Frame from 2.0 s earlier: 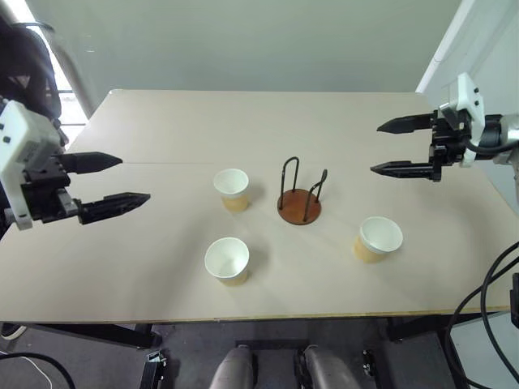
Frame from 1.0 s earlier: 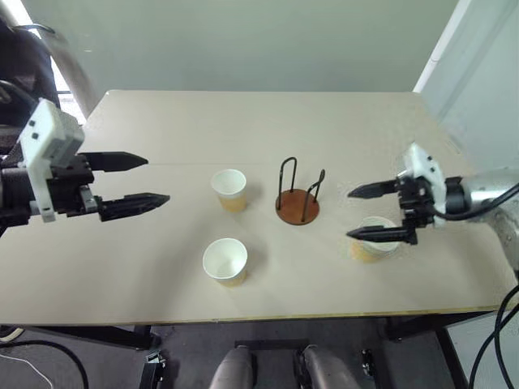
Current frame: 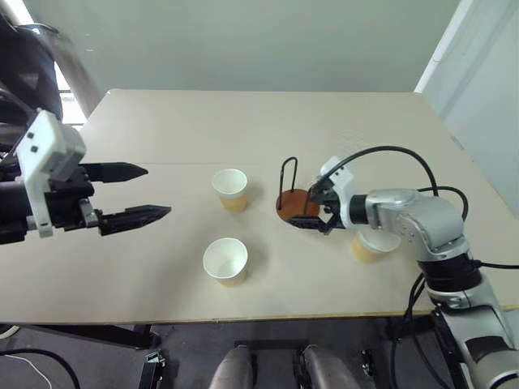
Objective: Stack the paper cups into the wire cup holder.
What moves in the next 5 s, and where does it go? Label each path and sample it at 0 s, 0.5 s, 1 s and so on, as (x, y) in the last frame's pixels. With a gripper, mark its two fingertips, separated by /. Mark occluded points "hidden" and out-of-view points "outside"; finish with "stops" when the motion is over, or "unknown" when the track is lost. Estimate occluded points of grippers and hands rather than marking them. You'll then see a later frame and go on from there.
wire cup holder with wooden base: (300, 197) (299, 198) (294, 238) (295, 248) (296, 253) stops
white and tan paper cup: (377, 240) (377, 240) (377, 240) hidden hidden (377, 240) (377, 240) (377, 240) (377, 240) (370, 225) (349, 168)
left gripper: (148, 172)/(172, 209) (146, 173)/(170, 210) (146, 170)/(170, 207) (150, 169)/(172, 206) (152, 167)/(174, 203) (155, 164)/(176, 200) (175, 166)/(189, 206) (214, 201)/(216, 247) (215, 207)/(216, 255) (208, 209)/(212, 256) (199, 210)/(204, 256)
right gripper: (303, 197)/(286, 220) (297, 197)/(294, 202) (301, 237)/(298, 241) (304, 243)/(306, 261) (307, 244)/(314, 279) (315, 240)/(327, 284) (350, 217)/(363, 262) (376, 229)/(386, 272) (370, 242)/(375, 273) (375, 230)/(369, 242) (362, 174)/(353, 191)

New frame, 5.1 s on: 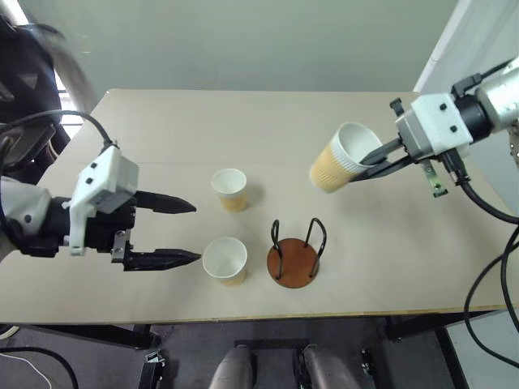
white and tan paper cup: (345, 157) (324, 184) (314, 207) (305, 227) (298, 246) (298, 246) (298, 246) (298, 246) (299, 246) (304, 245) (309, 246)
white and tan paper cup: (227, 261) (227, 261) (227, 261) (227, 261) (227, 261) (227, 261) (227, 261) (227, 261) (228, 261) (263, 203) (300, 181)
left gripper: (197, 210)/(202, 256) (197, 212)/(202, 260) (197, 213)/(203, 263) (197, 214)/(204, 264) (200, 227)/(202, 277) (214, 250)/(202, 300) (230, 259)/(211, 305) (231, 266)/(217, 301) (228, 272)/(228, 281) (260, 211)/(263, 223) (294, 188)/(295, 202)
right gripper: (359, 163)/(349, 181) (341, 189)/(332, 207) (328, 211)/(323, 228) (316, 226)/(319, 243) (318, 198)/(339, 232) (349, 158)/(367, 208) (366, 161)/(377, 213) (368, 160)/(378, 213) (377, 166)/(387, 220) (414, 165)/(416, 223) (438, 162)/(430, 222)

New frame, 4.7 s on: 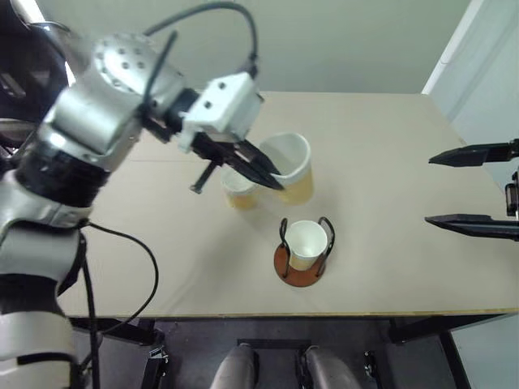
wire cup holder with wooden base: (302, 255) (308, 257) (312, 258) stops
white and tan paper cup: (306, 245) (312, 246) (316, 247) stops
white and tan paper cup: (286, 168) (308, 190) (322, 213) (317, 219) (317, 238) (319, 242) stops
white and tan paper cup: (239, 188) (242, 189) (245, 190) (245, 190) (245, 190) (248, 190) (248, 190) (245, 190) (246, 177) (298, 198) (316, 212)
left gripper: (281, 174)/(285, 189) (302, 197)/(303, 210) (315, 219)/(313, 231) (311, 226)/(308, 237) (322, 223)/(295, 247) (284, 197)/(262, 228) (252, 183)/(241, 216) (247, 191)/(242, 215) (244, 182)/(246, 194) (288, 201)/(290, 217) (307, 213)/(307, 230)
right gripper: (428, 161)/(424, 219) (444, 162)/(434, 223) (458, 161)/(442, 226) (460, 157)/(443, 223) (455, 158)/(440, 223) (445, 156)/(432, 218) (440, 153)/(428, 214) (444, 153)/(431, 214) (450, 152)/(438, 215) (456, 145)/(444, 211) (457, 148)/(443, 214)

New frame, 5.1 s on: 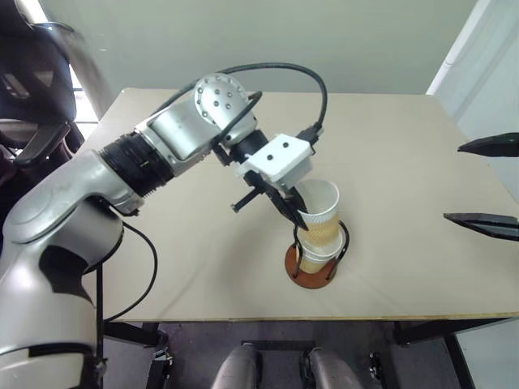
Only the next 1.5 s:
white and tan paper cup: (319, 242) (315, 241) (315, 241) (307, 241)
white and tan paper cup: (316, 213) (314, 217) (316, 232) (308, 235)
left gripper: (308, 214)/(308, 230) (307, 217)/(307, 233) (331, 208)/(302, 241) (220, 164)/(224, 196)
right gripper: (457, 149)/(443, 215) (455, 149)/(439, 215) (454, 149)/(438, 215) (450, 154)/(432, 200)

